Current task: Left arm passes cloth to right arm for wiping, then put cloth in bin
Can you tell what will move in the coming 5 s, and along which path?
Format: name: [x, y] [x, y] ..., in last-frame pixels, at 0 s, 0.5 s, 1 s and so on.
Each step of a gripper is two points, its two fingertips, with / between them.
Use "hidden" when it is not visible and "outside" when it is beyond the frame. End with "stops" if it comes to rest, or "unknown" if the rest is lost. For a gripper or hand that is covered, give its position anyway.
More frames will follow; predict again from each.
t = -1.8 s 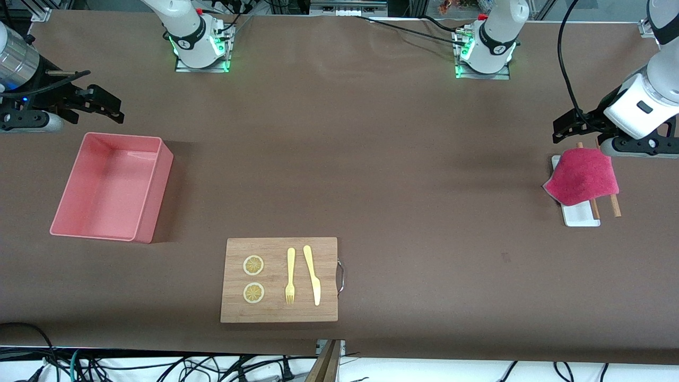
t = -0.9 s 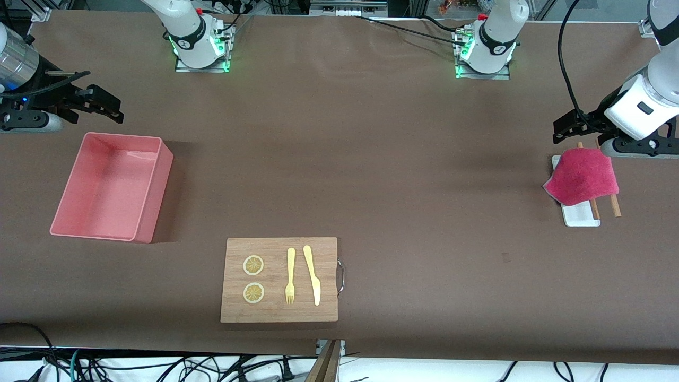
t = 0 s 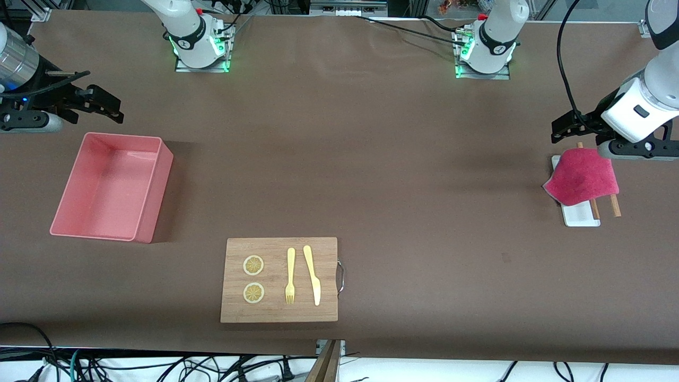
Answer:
robot's left gripper: [554, 139]/[595, 140] [554, 139]/[595, 140] [573, 139]/[613, 147] [624, 139]/[654, 159] [635, 156]/[650, 182] [621, 164]/[627, 192] [598, 165]/[595, 192] [605, 163]/[601, 190] [596, 170]/[594, 181] [601, 171]/[601, 172] [633, 144]/[633, 145]

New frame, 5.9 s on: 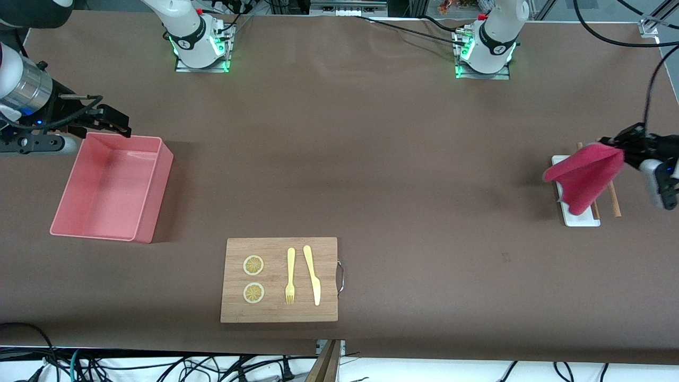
pink and grey cloth: [586, 175] [507, 179] [430, 183] [383, 169] [335, 154] [313, 147] [313, 148] [310, 151] [282, 167] [253, 180] [221, 171]
robot's left gripper: [599, 141]/[599, 142] [510, 150]/[510, 150] [428, 149]/[428, 149] [341, 131]/[342, 131] [301, 114]/[302, 114] [289, 112]/[290, 112] [290, 114]/[291, 114] [291, 115]/[292, 115] [293, 120]/[299, 119] [321, 129]/[353, 125] [422, 163]/[460, 163]
robot's right gripper: [87, 134]/[128, 133] [165, 112]/[199, 90] [219, 149]/[236, 114] [265, 184]/[271, 148] [290, 184]/[295, 149] [302, 173]/[303, 138] [306, 163]/[306, 140] [307, 152]/[307, 151] [289, 162]/[290, 162] [248, 164]/[248, 163] [203, 156]/[203, 156]

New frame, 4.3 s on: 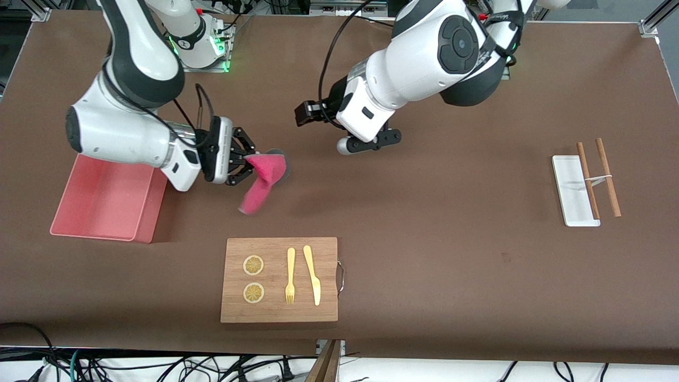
pink and grey cloth: [264, 178] [233, 177] [202, 166] [190, 184] [202, 197] [218, 206] [260, 202] [291, 196] [286, 194] [255, 196] [224, 198]
robot's left gripper: [299, 121]/[323, 118] [387, 151]/[425, 148] [466, 165]/[506, 170] [538, 148]/[581, 154] [544, 131]/[588, 137] [552, 130]/[596, 138] [552, 129]/[596, 138] [562, 129]/[606, 140] stops
robot's right gripper: [265, 163]/[266, 162] [212, 164]/[213, 164] [188, 151]/[189, 151] [177, 164]/[178, 164] [193, 181]/[194, 181] [226, 190]/[227, 190] [276, 187]/[277, 187] [313, 181]/[314, 181] [298, 180]/[299, 181] [256, 190]/[257, 190] [204, 195]/[204, 195]

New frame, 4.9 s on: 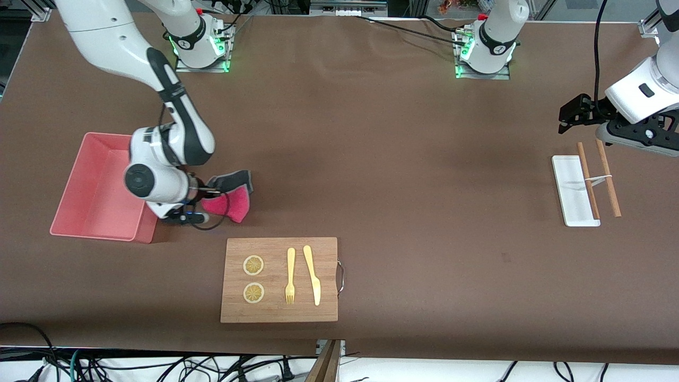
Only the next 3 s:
pink and grey cloth: [229, 197] [193, 200] [153, 189] [121, 179] [102, 171] [121, 178] [136, 185]
robot's right gripper: [212, 194]/[212, 194] [173, 195]/[173, 195] [139, 172]/[140, 172] [92, 151]/[93, 151] [76, 146]/[77, 146] [73, 148]/[85, 146] [50, 153]/[88, 147]

